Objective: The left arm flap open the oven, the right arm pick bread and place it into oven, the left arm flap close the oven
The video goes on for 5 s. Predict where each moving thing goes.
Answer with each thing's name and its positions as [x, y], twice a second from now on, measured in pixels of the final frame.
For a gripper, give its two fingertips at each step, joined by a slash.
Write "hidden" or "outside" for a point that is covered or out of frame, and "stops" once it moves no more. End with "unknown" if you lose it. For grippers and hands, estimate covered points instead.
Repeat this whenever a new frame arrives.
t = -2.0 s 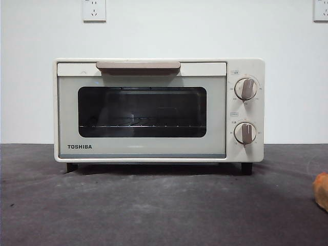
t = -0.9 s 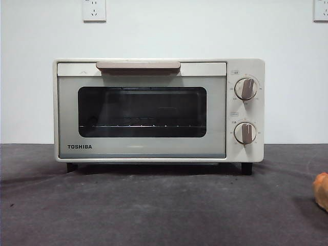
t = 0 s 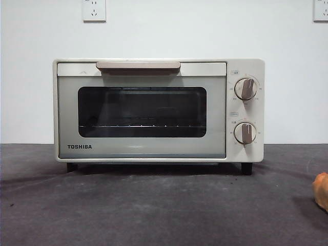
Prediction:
golden bread roll: [322, 192] [322, 192] [322, 192] [322, 192] [322, 192] [322, 192] [320, 176] [317, 102] [315, 25] hidden hidden
left gripper: outside outside outside outside outside outside outside outside [93, 11]/[97, 8] [121, 51]/[125, 47] [128, 61]/[132, 59]
right gripper: outside outside [319, 49]/[327, 45] [320, 112]/[327, 108] [313, 165]/[327, 160] [317, 199]/[327, 188] [327, 182]/[323, 173] [326, 110]/[321, 100] [324, 31]/[320, 23] outside outside

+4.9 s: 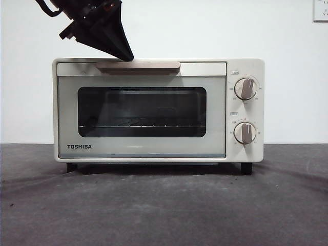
oven door with glass window: [142, 110] [142, 110] [141, 110] [139, 110] [141, 110] [142, 110] [142, 110] [142, 110] [138, 119] [134, 143] [133, 172]
left gripper: [129, 61]/[133, 58] [127, 62]/[131, 59] [123, 63]/[127, 61] [112, 68]/[117, 65] [108, 99]/[114, 95] [127, 48]/[131, 44] [130, 61]/[134, 58] [134, 64]/[138, 61] [129, 95]/[134, 91] [110, 151]/[115, 147] [82, 94]/[88, 89]

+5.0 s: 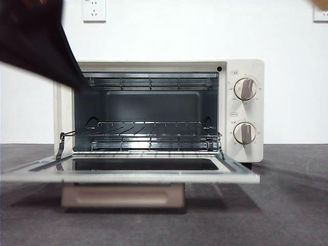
golden bread roll: [321, 2] [167, 84] [167, 103] [172, 110] [174, 118] [174, 118] [174, 118] [174, 114] stops
oven door with glass window: [133, 173] [133, 173] [133, 173] [133, 173] [133, 173] [133, 173] [133, 173] [134, 153] [139, 119] [142, 110] [142, 110]
left gripper: [81, 91]/[87, 85] outside outside outside outside outside outside outside [50, 106]/[52, 103] [67, 45]/[68, 42] [69, 29]/[70, 26]
right gripper: outside [166, 65]/[182, 81] [165, 89]/[182, 100] [148, 85]/[187, 111] [151, 83]/[194, 112] outside outside outside outside outside outside

